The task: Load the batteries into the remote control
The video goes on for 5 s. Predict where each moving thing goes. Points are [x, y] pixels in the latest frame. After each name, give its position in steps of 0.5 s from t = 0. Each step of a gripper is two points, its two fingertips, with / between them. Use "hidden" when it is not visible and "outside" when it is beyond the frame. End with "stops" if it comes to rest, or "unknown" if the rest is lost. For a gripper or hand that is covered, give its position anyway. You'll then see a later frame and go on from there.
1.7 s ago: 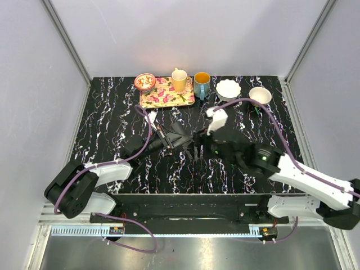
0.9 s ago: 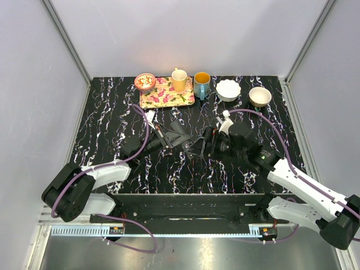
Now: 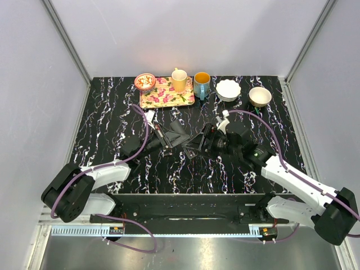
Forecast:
right gripper: [185, 145]/[188, 150] [185, 145]/[188, 149] [185, 145]/[188, 149] [186, 144]/[193, 153] stops

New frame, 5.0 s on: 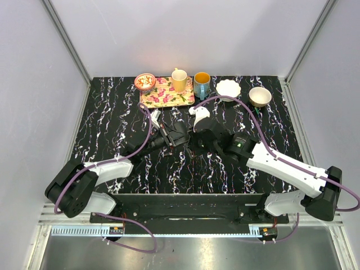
right gripper: [187, 146]/[193, 155] [187, 146]/[193, 155] [186, 145]/[191, 156] [187, 144]/[193, 156] [194, 142]/[200, 154] [200, 141]/[207, 152] [190, 144]/[196, 150] [188, 139]/[194, 144] [187, 140]/[192, 145] stops

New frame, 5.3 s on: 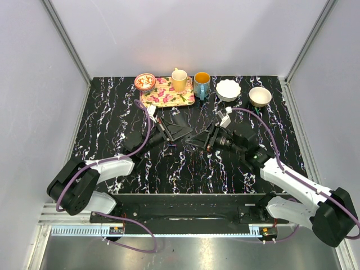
black remote control: [185, 133] [176, 137] [166, 143] [159, 147] [157, 150] [157, 150] [157, 150] [157, 151] [157, 151] [159, 150] [167, 143]
blue and purple battery: [172, 145] [172, 145] [172, 145] [172, 145] [172, 145] [172, 145] hidden hidden hidden hidden [201, 140]
left gripper: [190, 128]/[192, 132] [181, 132]/[183, 136] [171, 138]/[173, 142] [164, 142]/[166, 146] [161, 145]/[163, 149] [161, 145]/[163, 149] [161, 145]/[163, 149] [161, 145]/[164, 149] [161, 145]/[164, 149] [164, 144]/[166, 148] [171, 137]/[174, 141]
right gripper: [186, 140]/[191, 146] [191, 141]/[194, 149] [197, 142]/[199, 153] [190, 141]/[192, 152] [169, 138]/[172, 146] [165, 139]/[170, 147] [168, 140]/[172, 148] [171, 142]/[174, 148] [173, 143]/[176, 148] [187, 146]/[190, 150] [198, 142]/[201, 147]

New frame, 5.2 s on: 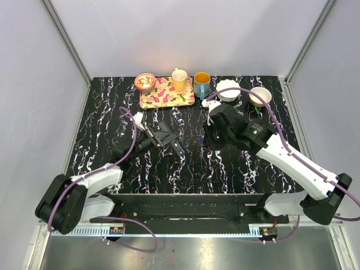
black remote control: [171, 138] [183, 143] stops
blue and purple battery: [201, 140] [196, 150] [194, 153] [192, 154] [192, 155] [192, 155] [193, 156] [194, 157] [194, 157] [193, 156] [192, 154]
left gripper: [175, 133]/[178, 137] [187, 139]/[188, 142] [188, 140]/[190, 143] [189, 141]/[191, 144] [189, 142]/[191, 145] stops
right gripper: [202, 138]/[205, 143] [196, 148]/[199, 153] [193, 151]/[197, 155] [192, 152]/[195, 156] [191, 152]/[195, 156] [191, 152]/[195, 156] [191, 151]/[195, 155] [189, 148]/[194, 153] [194, 151]/[203, 161] [195, 157]/[208, 170] [192, 156]/[201, 166]

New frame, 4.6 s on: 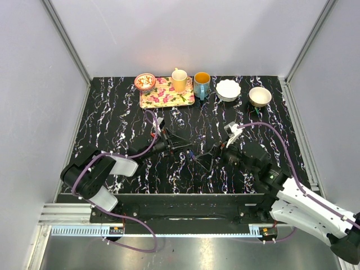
black remote control: [186, 146] [185, 145] [185, 145] [184, 144] [184, 144] [184, 143] [184, 143] [187, 148] [188, 148] [187, 148] [177, 146]
blue and purple battery: [192, 155] [192, 154] [191, 154] [191, 153] [191, 153] [191, 152] [191, 152] [193, 160] [193, 161] [193, 161] [183, 157]
left gripper: [192, 142]/[193, 147] [191, 142]/[192, 146] [191, 141]/[192, 146] [191, 140]/[192, 145] [190, 140]/[192, 144] [190, 139]/[192, 143] [191, 139]/[192, 142] [193, 143]/[195, 147] [193, 144]/[195, 147] [192, 143]/[194, 147] [181, 141]/[183, 145]
right gripper: [194, 158]/[208, 171] [191, 156]/[199, 164] [190, 156]/[195, 161] [189, 156]/[193, 161] [188, 155]/[192, 159] [187, 154]/[191, 158] [187, 153]/[189, 157] [185, 153]/[188, 157] [184, 155]/[186, 158] [183, 154]/[186, 158] [201, 135]/[207, 139]

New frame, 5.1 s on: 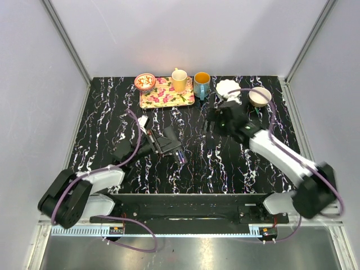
black remote control: [175, 146] [171, 150] [172, 152] [172, 153] [172, 153] [173, 153] [179, 143] [188, 143] stops
blue and purple battery: [181, 157] [178, 161] [179, 164] [179, 164] [179, 164] [180, 163] [185, 153] [194, 154] hidden hidden hidden
black battery cover: [211, 144] [211, 144] [211, 144] [211, 144] [211, 144] [211, 144] [216, 146] [208, 154] [199, 155] [196, 154] [195, 154]
left gripper: [179, 141]/[182, 145] [176, 145]/[178, 149] [177, 148]/[179, 152] [177, 148]/[179, 152] [177, 148]/[179, 152] [177, 148]/[180, 152] [183, 138]/[185, 142] [191, 139]/[193, 142] stops
right gripper: [204, 133]/[210, 137] [205, 145]/[216, 145] [204, 144]/[216, 144] [205, 144]/[216, 144] [206, 145]/[215, 144] [208, 146]/[215, 145] [214, 147]/[220, 146] [205, 156]/[211, 154] [197, 157]/[202, 155] [194, 156]/[199, 153] [193, 155]/[198, 153]

